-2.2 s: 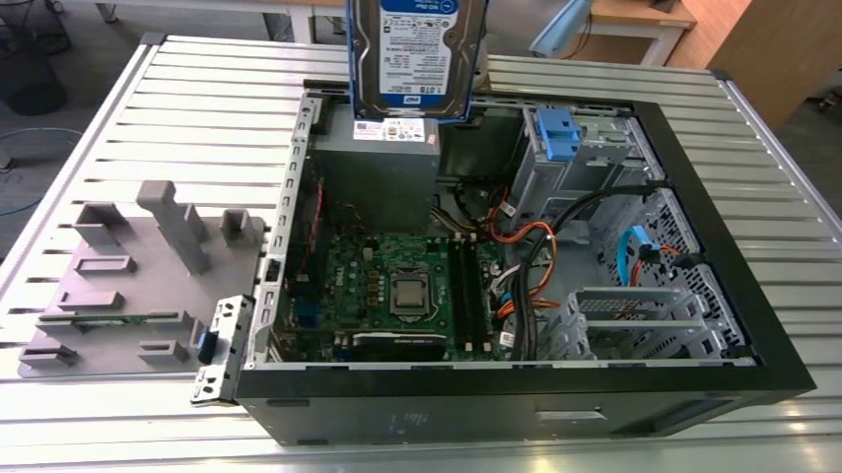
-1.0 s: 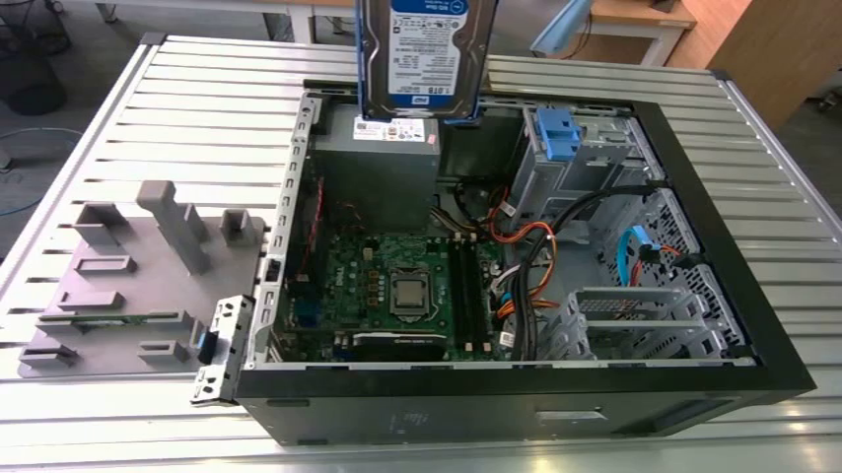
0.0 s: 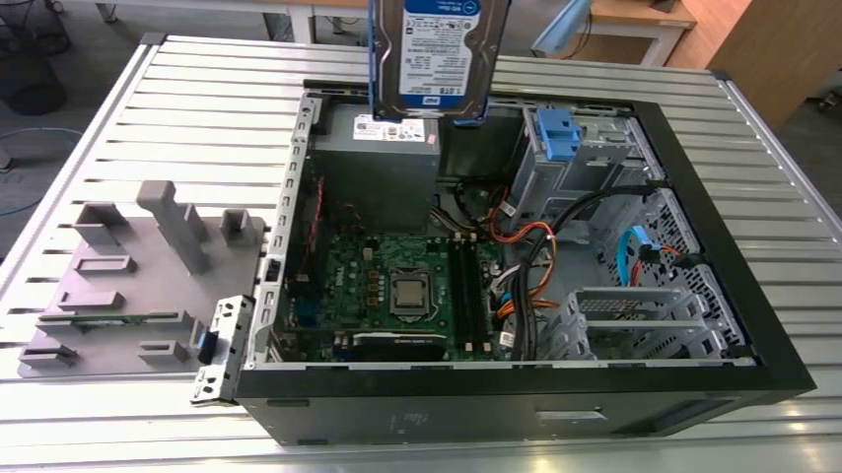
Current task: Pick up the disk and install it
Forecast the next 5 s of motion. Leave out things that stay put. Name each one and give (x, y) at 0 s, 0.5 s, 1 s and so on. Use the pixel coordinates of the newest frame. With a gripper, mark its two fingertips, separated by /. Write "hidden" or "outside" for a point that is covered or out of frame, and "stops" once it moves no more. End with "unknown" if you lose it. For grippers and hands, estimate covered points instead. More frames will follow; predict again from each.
hard disk in blue caddy: (437, 35) (442, 35) (446, 35) (449, 35) (452, 35) (455, 36) (458, 36) (461, 36) (464, 37) (467, 37) (471, 37)

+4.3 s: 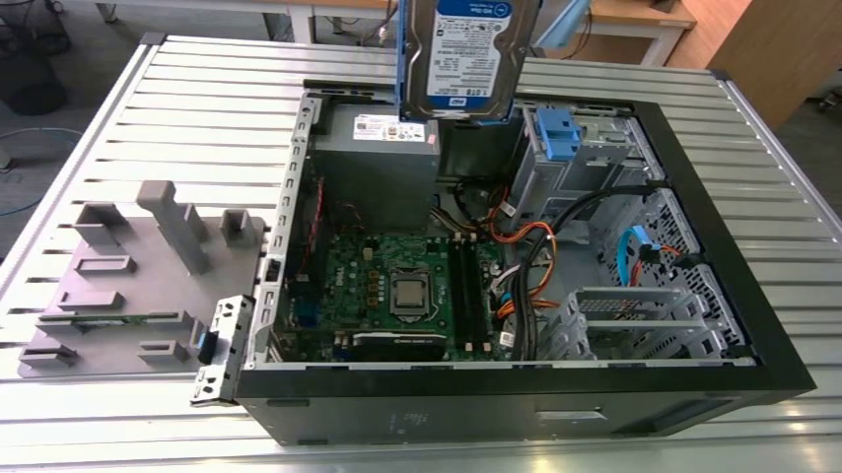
hard disk in blue caddy: (466, 37) (469, 37) (473, 37) (476, 37) (478, 37) (480, 38) (483, 38) (487, 39) (490, 39) stops

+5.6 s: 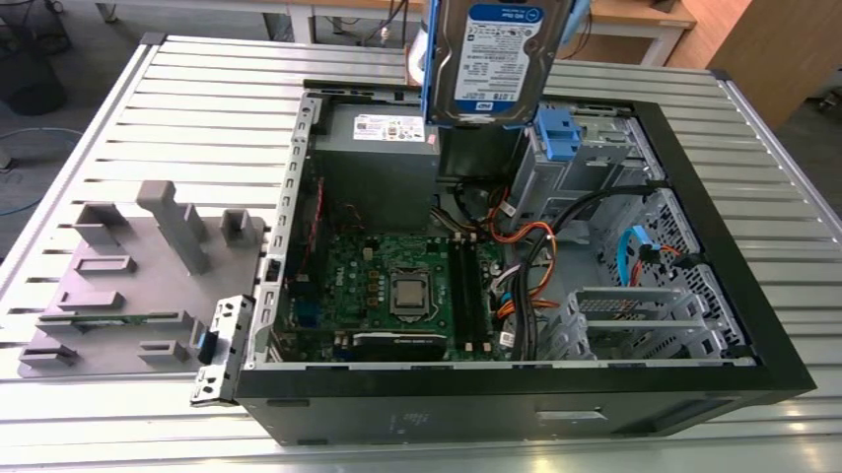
hard disk in blue caddy: (496, 41) (496, 43) (497, 43) (498, 45) (498, 47) (499, 49) (499, 50) (500, 52) (501, 54) (502, 56) (503, 61)
robot gripper: outside (514, 4)/(511, 0) (514, 5)/(512, 0) (515, 7)/(512, 1) (516, 9)/(513, 2) (517, 11)/(513, 3) (518, 12)/(514, 4) (518, 14)/(514, 5) (519, 16)/(515, 7) (520, 18)/(516, 9) (521, 24)/(517, 15)

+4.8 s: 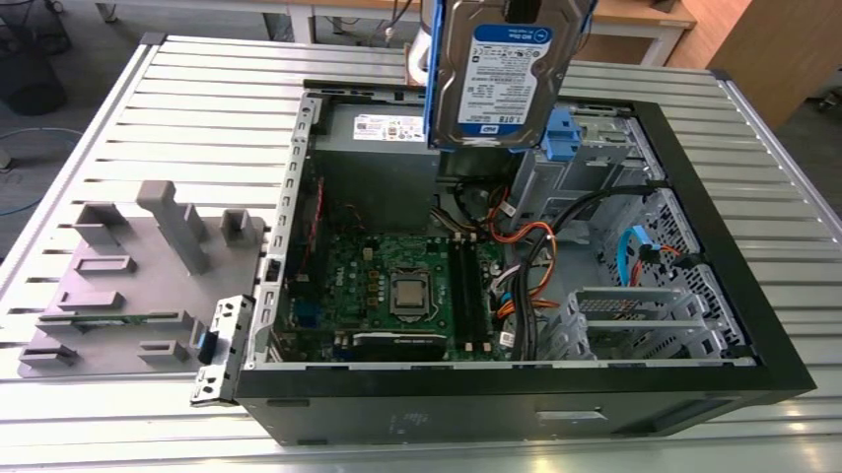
hard disk in blue caddy: (503, 59) (503, 63) (505, 67) (507, 72) (508, 77) (509, 78) stops
robot gripper: (521, 22)/(517, 13) (522, 26)/(518, 17) (524, 31)/(520, 21) (526, 35)/(522, 26) (528, 40)/(524, 31) (529, 41)/(525, 32) stops

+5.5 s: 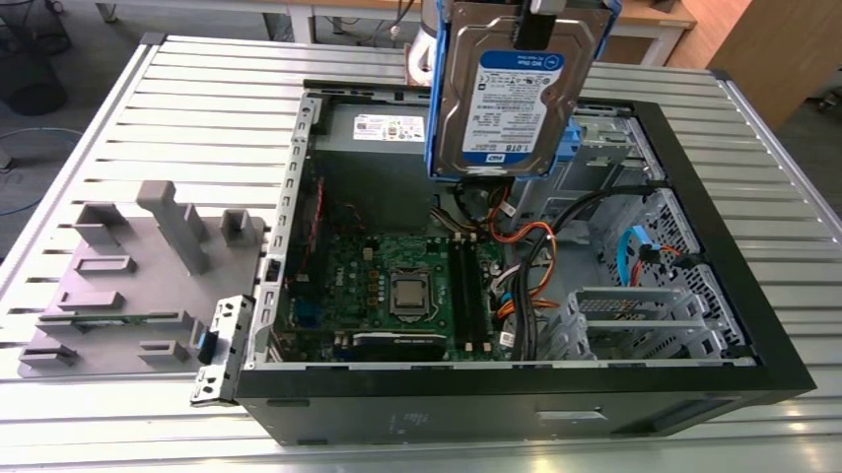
hard disk in blue caddy: (512, 85) (512, 86) (512, 87) (513, 88) (513, 90) (514, 92) (515, 95) (516, 98) (517, 101) (518, 105) (520, 110)
robot gripper: (531, 49)/(528, 39) (532, 50)/(528, 40) (533, 50)/(529, 41) (533, 52)/(529, 42) (534, 53)/(530, 44) (535, 56)/(531, 47) (536, 59)/(532, 50) (537, 62)/(533, 53) (538, 66)/(534, 56) (539, 70)/(535, 61) (541, 75)/(537, 66)

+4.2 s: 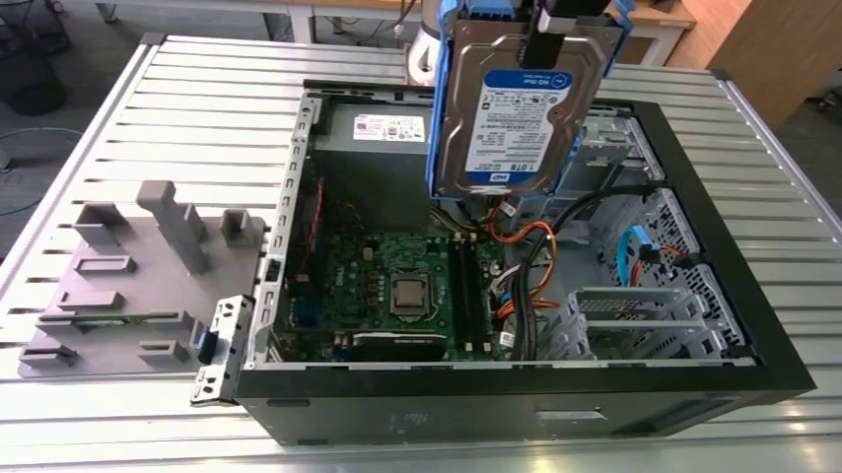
hard disk in blue caddy: (517, 102) (519, 107) (520, 112) (522, 118) (525, 125) (527, 132) (530, 141) stops
robot gripper: (538, 67)/(534, 58) (540, 72)/(536, 63) (542, 78)/(538, 68) (545, 83)/(541, 74) (547, 90)/(542, 80) (550, 98)/(545, 88) (553, 107)/(548, 96) stops

